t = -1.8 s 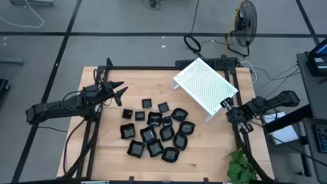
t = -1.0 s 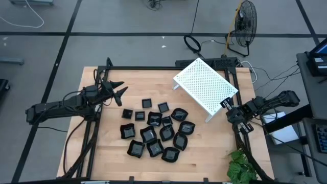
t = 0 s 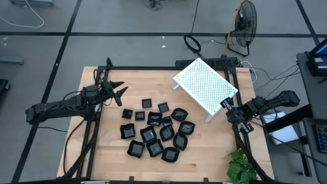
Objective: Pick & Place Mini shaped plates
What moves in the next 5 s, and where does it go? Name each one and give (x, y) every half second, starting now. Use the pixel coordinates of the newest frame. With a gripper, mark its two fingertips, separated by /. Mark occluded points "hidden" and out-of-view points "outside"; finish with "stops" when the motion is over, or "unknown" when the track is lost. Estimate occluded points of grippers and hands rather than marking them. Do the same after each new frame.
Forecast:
small black square plate: (127, 114) (127, 114) (127, 114) (127, 114) (127, 114) (127, 114) (127, 114) (127, 114) (128, 113) (128, 113) (137, 105)
robot's left gripper: (125, 82)/(129, 87) (125, 82)/(129, 87) (125, 82)/(129, 87) (125, 82)/(129, 87) (125, 80)/(128, 85) (127, 93)/(130, 96) (117, 111)/(122, 113) (121, 110)/(126, 112) (120, 111)/(125, 113) (123, 112)/(123, 112) (130, 103)/(130, 103)

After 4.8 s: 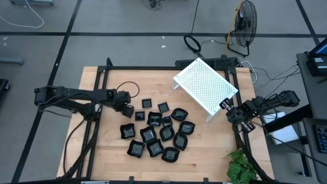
small black square plate: (128, 112) (151, 95) (173, 78) (188, 69) (188, 75) stops
robot's left gripper: (126, 109)/(126, 109) (146, 84)/(146, 84) (175, 65)/(175, 65) (186, 67)/(186, 67) (185, 71)/(185, 72) (185, 72)/(186, 73) (173, 66)/(175, 71) (144, 88)/(147, 92) (135, 103)/(139, 105) (140, 102)/(144, 103) (140, 102)/(144, 103)

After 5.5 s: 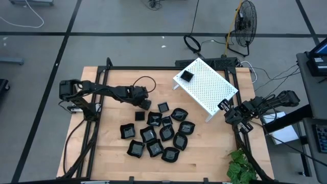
small black square plate: (146, 104) (150, 98) (163, 80) (180, 72) (186, 73) (187, 74) stops
robot's left gripper: (142, 102)/(142, 103) (147, 96)/(147, 96) (160, 73)/(160, 73) (179, 68)/(180, 68) (182, 68)/(182, 68) (183, 69)/(183, 69) (184, 70)/(184, 71) (174, 68)/(175, 70) (136, 83)/(142, 89) (132, 109)/(139, 111) (130, 113)/(138, 115)

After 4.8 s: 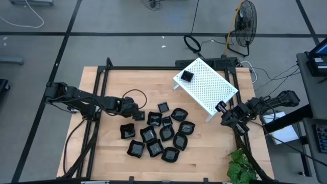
small black square plate: (140, 116) (140, 116) (140, 116) (148, 103) (155, 90) (172, 79) (187, 74) (188, 75) stops
robot's left gripper: (130, 112)/(138, 115) (132, 114)/(139, 116) (134, 114)/(138, 116) (136, 113)/(136, 113) (147, 93)/(147, 93) (174, 68)/(174, 68) (184, 70)/(184, 70) (184, 68)/(185, 69) (180, 65)/(182, 68) (166, 52)/(168, 56) (166, 42)/(169, 46)

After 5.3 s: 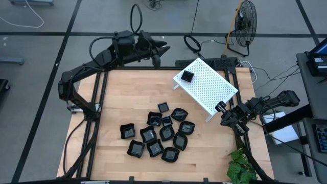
robot's left gripper: (166, 42)/(169, 46) (166, 42)/(169, 46) (166, 42)/(169, 46) (166, 42)/(169, 46) (151, 61)/(154, 65) (153, 83)/(156, 86) (161, 100)/(164, 106) stops

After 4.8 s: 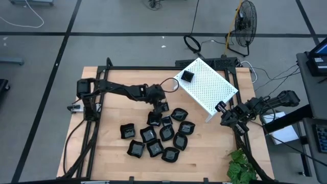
small black square plate: (163, 107) (163, 107) (163, 107) (163, 107) (163, 107) (164, 106) (170, 84) (178, 77) (185, 77) (188, 80) (177, 101)
robot's left gripper: (162, 100)/(162, 104) (162, 102)/(163, 105) (161, 101)/(162, 104) (160, 102)/(161, 105) (161, 102)/(161, 105) (161, 103)/(161, 103) (165, 83)/(165, 83) (176, 69)/(176, 69) (185, 75)/(185, 75) (183, 74)/(184, 75) (182, 78)/(184, 80)

